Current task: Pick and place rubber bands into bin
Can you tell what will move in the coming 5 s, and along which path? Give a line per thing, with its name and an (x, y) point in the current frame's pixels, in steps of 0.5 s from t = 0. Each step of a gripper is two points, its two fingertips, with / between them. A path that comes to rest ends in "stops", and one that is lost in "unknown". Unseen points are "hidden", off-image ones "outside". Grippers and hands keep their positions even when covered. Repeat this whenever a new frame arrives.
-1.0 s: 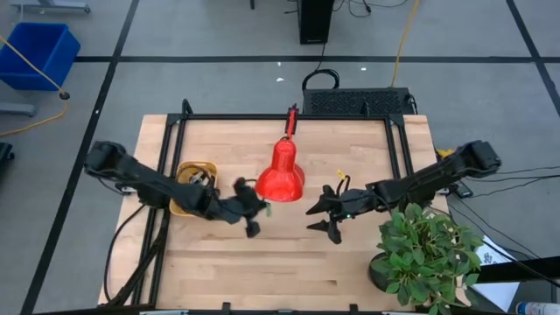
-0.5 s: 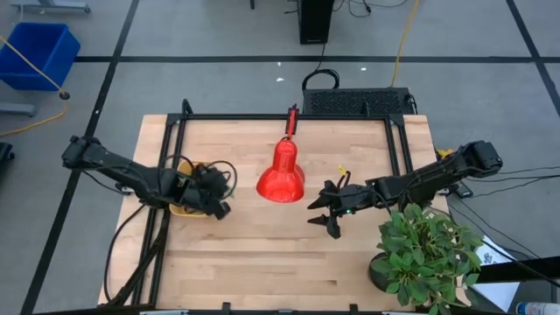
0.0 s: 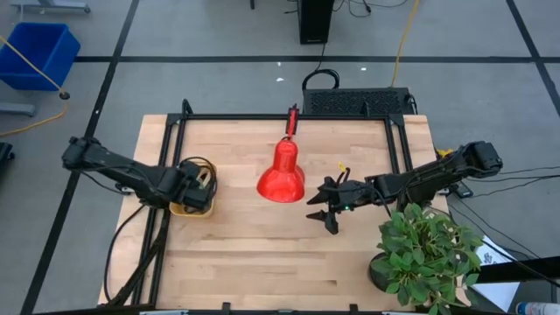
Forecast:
robot's left gripper: (193, 184)/(193, 184) (187, 185)/(189, 186) (183, 187)/(190, 190) (205, 178)/(213, 185) (206, 165)/(210, 175) (199, 164)/(200, 176) (204, 186)/(199, 200) (188, 201)/(178, 215) (191, 197)/(183, 209) (195, 220)/(184, 231) (205, 213)/(196, 225)
robot's right gripper: (306, 215)/(306, 203) (306, 214)/(306, 202) (306, 215)/(307, 203) (317, 200)/(317, 188) (342, 193)/(339, 181) (350, 195)/(346, 183) (357, 192)/(352, 180) (356, 194)/(352, 182) (358, 194)/(353, 182) (363, 207)/(355, 194) (366, 203)/(358, 191)

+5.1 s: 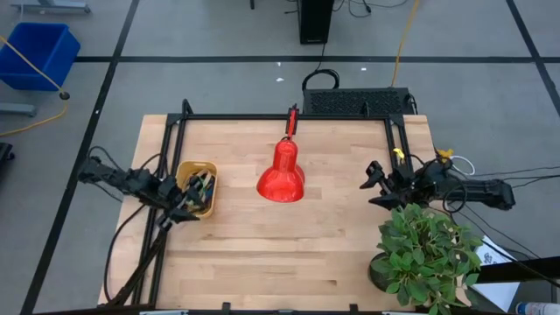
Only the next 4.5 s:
robot's left gripper: (208, 210)/(199, 221) (215, 188)/(210, 200) (217, 172)/(216, 183) (219, 166)/(220, 176) stops
robot's right gripper: (367, 201)/(359, 189) (360, 178)/(357, 166) (354, 170)/(354, 159) stops

